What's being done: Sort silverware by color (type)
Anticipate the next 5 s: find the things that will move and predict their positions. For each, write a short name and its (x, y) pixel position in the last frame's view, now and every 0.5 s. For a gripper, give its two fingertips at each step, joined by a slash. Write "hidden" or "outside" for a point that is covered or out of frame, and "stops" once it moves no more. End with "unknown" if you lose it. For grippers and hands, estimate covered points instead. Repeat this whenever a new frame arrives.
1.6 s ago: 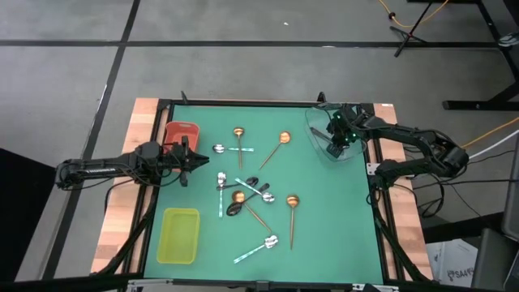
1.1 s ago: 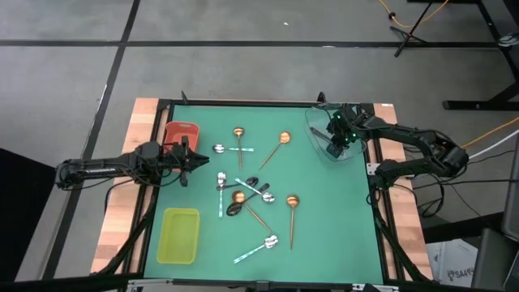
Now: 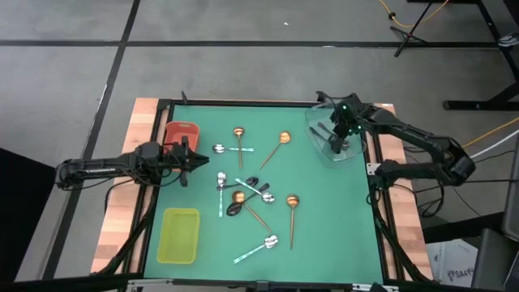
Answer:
robot's left gripper: (209, 159)/(209, 161) (209, 155)/(209, 156) (205, 147)/(205, 149) (211, 144)/(211, 146) (227, 143)/(228, 144) (244, 141)/(244, 143) (251, 134)/(251, 136) (244, 127)/(245, 127) (242, 132)/(243, 133) (241, 136)/(242, 136) (236, 138)/(237, 138)
robot's right gripper: (333, 130)/(335, 129) (331, 131)/(332, 129) (314, 138)/(314, 136) (306, 149)/(306, 146) stops

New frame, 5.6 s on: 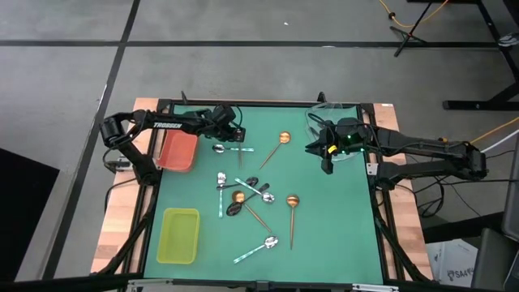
copper spoon: (239, 145) (239, 145) (239, 145) (238, 145) (238, 144) (236, 141) (218, 139) (189, 143) (180, 144) stops
robot's left gripper: (236, 138)/(238, 138) (238, 140)/(242, 140) (239, 141)/(243, 142) (241, 141)/(242, 142) (242, 143)/(243, 143) (245, 137)/(246, 137) (222, 139)/(222, 139) (186, 148)/(187, 148) (180, 143)/(180, 143) stops

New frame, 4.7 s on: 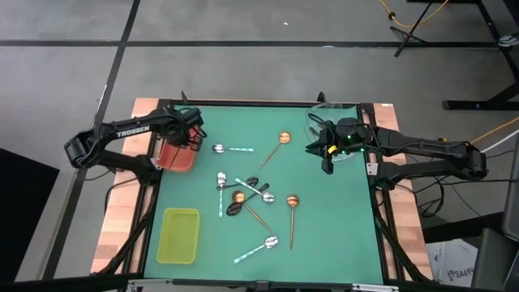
robot's left gripper: (182, 144)/(183, 145) (182, 146)/(183, 146) (182, 147)/(183, 147) (182, 147)/(183, 147) (182, 147)/(183, 147) (182, 147)/(184, 148) (180, 146)/(185, 149) (183, 141)/(189, 144) (193, 127)/(199, 130) (225, 116)/(230, 118) (251, 116)/(256, 120)

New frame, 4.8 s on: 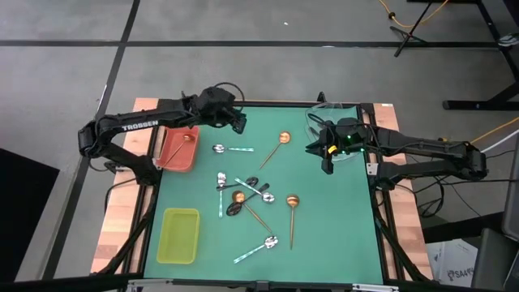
robot's left gripper: (242, 112)/(247, 115) (267, 127)/(271, 130) (285, 134)/(288, 138) (285, 137)/(289, 141) (278, 142)/(281, 146) (277, 145)/(280, 150) (275, 149)/(278, 153) (274, 149)/(276, 151) (275, 150)/(275, 150) (276, 149)/(276, 150) (277, 146)/(278, 147)

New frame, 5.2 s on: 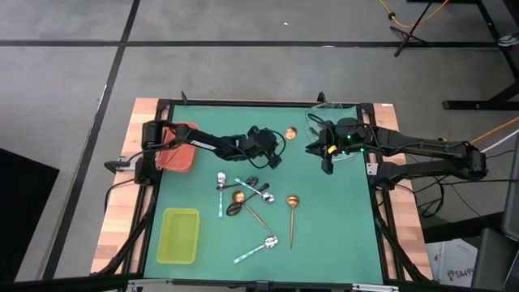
copper spoon: (280, 142) (273, 133) (257, 127) (229, 127) (205, 130) (191, 136) (184, 143) (180, 148) stops
robot's left gripper: (278, 143)/(278, 143) (271, 135)/(271, 135) (253, 128)/(253, 129) (227, 125)/(228, 125) (201, 132)/(202, 133) (186, 136)/(186, 137) (176, 146)/(177, 147) (178, 151)/(179, 152) (182, 151)/(183, 152) stops

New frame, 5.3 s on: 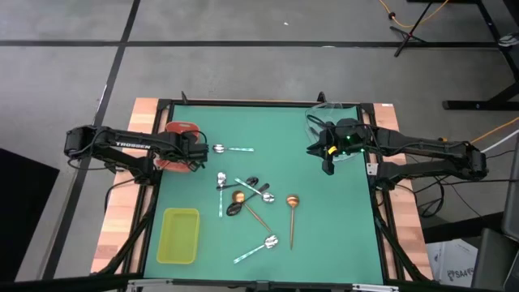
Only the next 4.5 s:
robot's right gripper: (307, 153)/(307, 150) (307, 153)/(307, 150) (307, 153)/(308, 150) (304, 157)/(303, 155) (303, 167)/(301, 160) (299, 199)/(295, 192) (297, 212)/(293, 206) (295, 213)/(291, 209) (293, 210)/(288, 206) (291, 206)/(288, 201)

